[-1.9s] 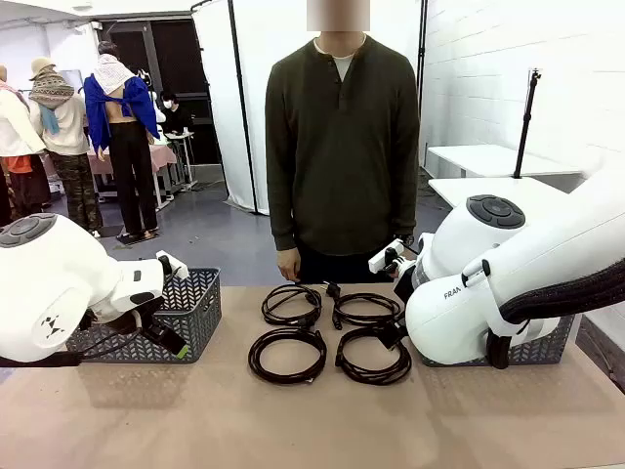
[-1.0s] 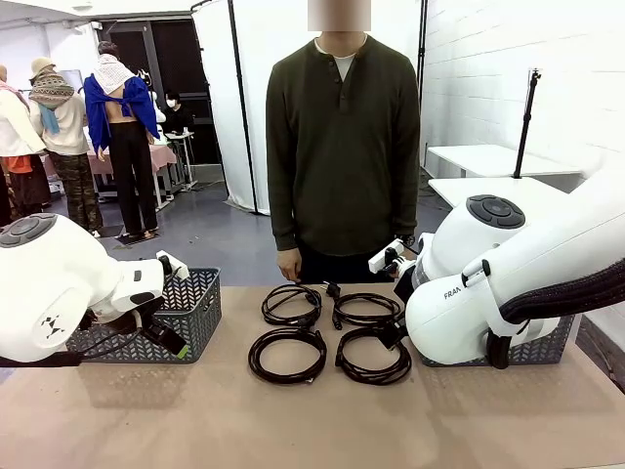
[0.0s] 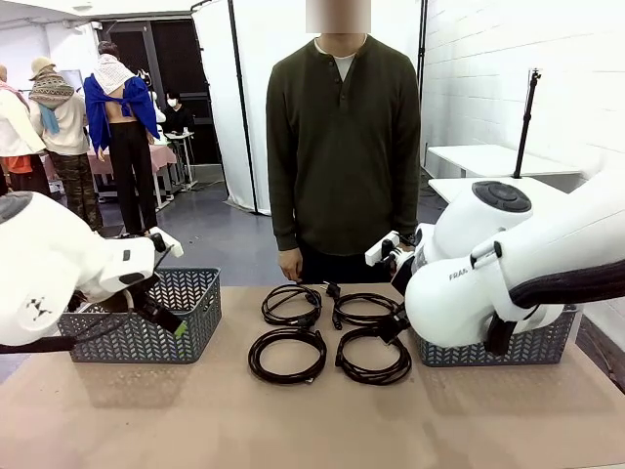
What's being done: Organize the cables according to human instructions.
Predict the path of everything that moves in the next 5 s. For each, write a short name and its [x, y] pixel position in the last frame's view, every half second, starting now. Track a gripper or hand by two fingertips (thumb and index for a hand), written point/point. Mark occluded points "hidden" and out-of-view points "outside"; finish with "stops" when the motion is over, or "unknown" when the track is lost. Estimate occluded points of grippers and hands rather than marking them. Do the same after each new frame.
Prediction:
hand on the left: [300, 273]/[297, 281] [300, 273]/[297, 281] [300, 273]/[297, 281] [297, 273]/[294, 282] [295, 274]/[292, 282] [292, 275]/[289, 282] [270, 277]/[267, 284] [267, 279]/[264, 285] [283, 276]/[280, 283] [297, 273]/[294, 281] [300, 273]/[297, 281]
hand on the right: [392, 268]/[394, 277] [392, 268]/[394, 276] [393, 268]/[394, 276] [405, 265]/[412, 271] [417, 263]/[430, 267] [430, 261]/[448, 263] stops
robot's left gripper: [180, 329]/[152, 309] [169, 310]/[147, 288] [152, 308]/[136, 284] stops
robot's right gripper: [414, 317]/[383, 340] [434, 288]/[410, 310] [441, 280]/[424, 297] [442, 277]/[425, 294] [443, 276]/[425, 294] [443, 276]/[425, 294] [443, 276]/[425, 294] [443, 277]/[425, 294] [443, 277]/[426, 294] [418, 279]/[392, 294] [399, 295]/[361, 306]

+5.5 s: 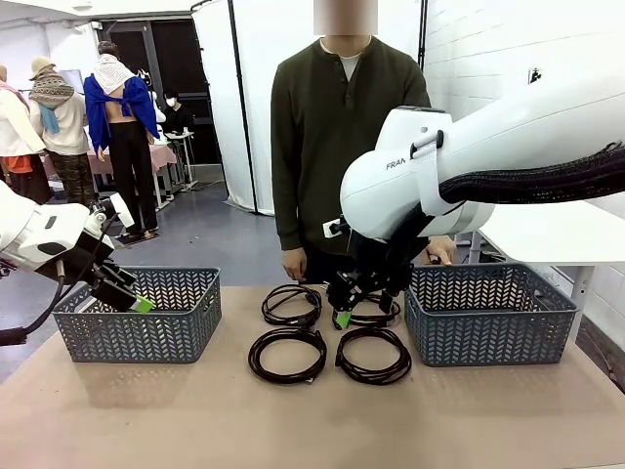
robot's right gripper: [382, 312]/[343, 324] [382, 309]/[342, 320] [382, 318]/[338, 322] [381, 318]/[336, 318] [375, 328]/[332, 326] [373, 329]/[331, 326] [374, 329]/[332, 326] [376, 339]/[334, 334] [375, 345]/[334, 339] [372, 349]/[331, 343] [373, 352]/[333, 346]

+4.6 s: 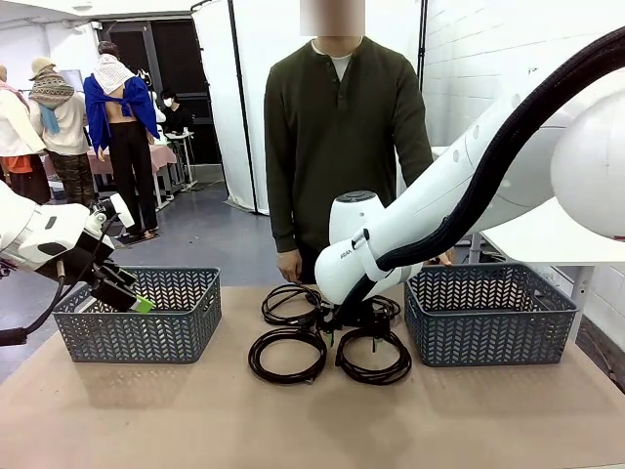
coiled black cable: [373, 356] [373, 356] [374, 356] [377, 358] [381, 360] [375, 347] [367, 319] [366, 290] [385, 273] [376, 274] [403, 267]
hand on the right: [427, 262]/[450, 265] [427, 262]/[450, 265] [427, 262]/[450, 265] [427, 262]/[450, 265] [427, 262]/[450, 265] [426, 262]/[450, 265] [421, 263]/[443, 266] [399, 265]/[407, 273] [396, 266]/[399, 275] stops
robot's right gripper: [372, 350]/[332, 344] [373, 352]/[334, 347] [376, 355]/[337, 350] [367, 356]/[339, 353] [350, 355]/[343, 354] [346, 348]/[342, 347] [325, 316]/[320, 316] [332, 293]/[328, 294] [356, 286]/[354, 288] [349, 286]/[346, 288] [365, 284]/[363, 286]

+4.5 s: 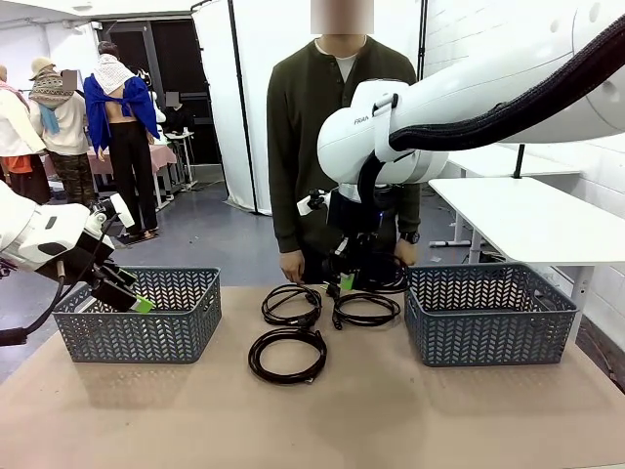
coiled black cable: [376, 274] [403, 267] [429, 260] [446, 262] [461, 266] [476, 271] [475, 306] [475, 334] stops
robot's right gripper: [349, 286]/[346, 288] [365, 284]/[363, 286] [421, 277]/[421, 279] [461, 280]/[462, 283] [484, 288]/[485, 290] [488, 292]/[490, 294] [486, 290]/[488, 293] [482, 283]/[491, 298] [485, 269]/[496, 291] stops

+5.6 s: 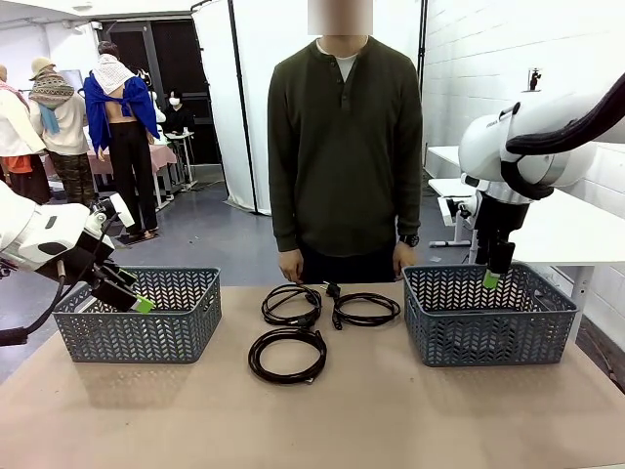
hand on the left: [300, 273]/[297, 281] [301, 273]/[298, 281] [301, 273]/[298, 281] [300, 273]/[297, 281] [299, 273]/[296, 282] [295, 274]/[292, 283] [287, 274]/[284, 283] [274, 278]/[271, 285] [270, 279]/[267, 285] [284, 277]/[281, 284] [296, 274]/[293, 283]
hand on the right: [395, 269]/[397, 278] [395, 269]/[397, 278] [395, 269]/[397, 278] [395, 269]/[397, 278] [395, 269]/[395, 279] [404, 267]/[408, 275] [425, 260]/[443, 262] [429, 261]/[450, 263] [428, 261]/[450, 264] [430, 261]/[454, 264] [433, 261]/[458, 264]
robot's right gripper: [481, 266]/[490, 288] [474, 259]/[473, 280] [453, 283]/[446, 306] [427, 308]/[420, 334] [430, 305]/[423, 331] [430, 305]/[423, 331] [430, 305]/[423, 331] [430, 305]/[423, 331] [430, 305]/[423, 331] [427, 300]/[417, 324] [395, 272]/[374, 288]

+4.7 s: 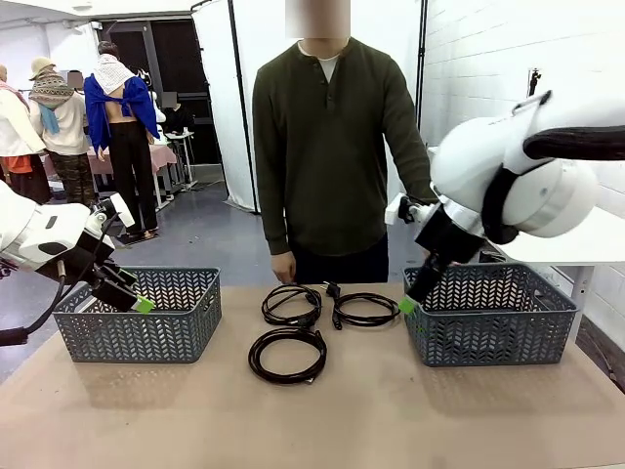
robot's right gripper: [416, 288]/[401, 309] [384, 265]/[359, 278] [370, 263]/[341, 273] [368, 261]/[338, 270] [368, 262]/[338, 270] [367, 274]/[333, 277] [367, 288]/[332, 289] [360, 292]/[326, 293] [360, 291]/[326, 292] [361, 295]/[327, 294] [361, 299]/[327, 297]

